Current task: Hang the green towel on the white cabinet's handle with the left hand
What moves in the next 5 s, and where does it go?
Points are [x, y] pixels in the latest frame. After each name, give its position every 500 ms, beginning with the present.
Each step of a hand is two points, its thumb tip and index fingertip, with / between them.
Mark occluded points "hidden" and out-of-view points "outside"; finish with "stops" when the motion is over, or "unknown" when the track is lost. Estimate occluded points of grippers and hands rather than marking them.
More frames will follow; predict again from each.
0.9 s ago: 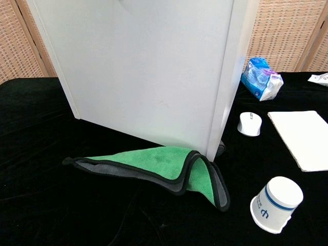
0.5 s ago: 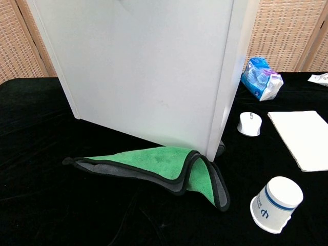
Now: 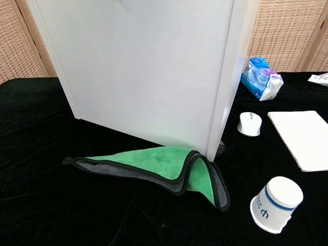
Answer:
green towel: [164, 172] [164, 172] [164, 172] [164, 172] [164, 172] [164, 172] [166, 171] [148, 160] [113, 137] [118, 121] [144, 118]
left robot hand: outside outside [39, 167]/[65, 133] [73, 170]/[93, 145] [91, 175]/[109, 152] [98, 174]/[116, 151] [102, 165]/[112, 153] [85, 127]/[93, 119] [68, 79]/[78, 74] [92, 45]/[102, 40] [127, 36]/[138, 33]

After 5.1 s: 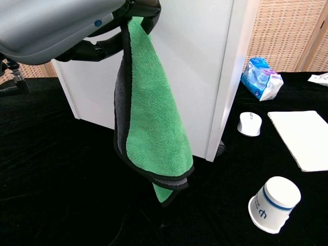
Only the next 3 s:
green towel: [150, 118] [149, 116] [147, 118] [145, 126] [138, 126] stops
left robot hand: [134, 36]/[145, 33] [136, 35]/[147, 32] [137, 42]/[147, 39] [133, 55]/[143, 51] [109, 71]/[128, 47] [79, 75]/[135, 3] outside

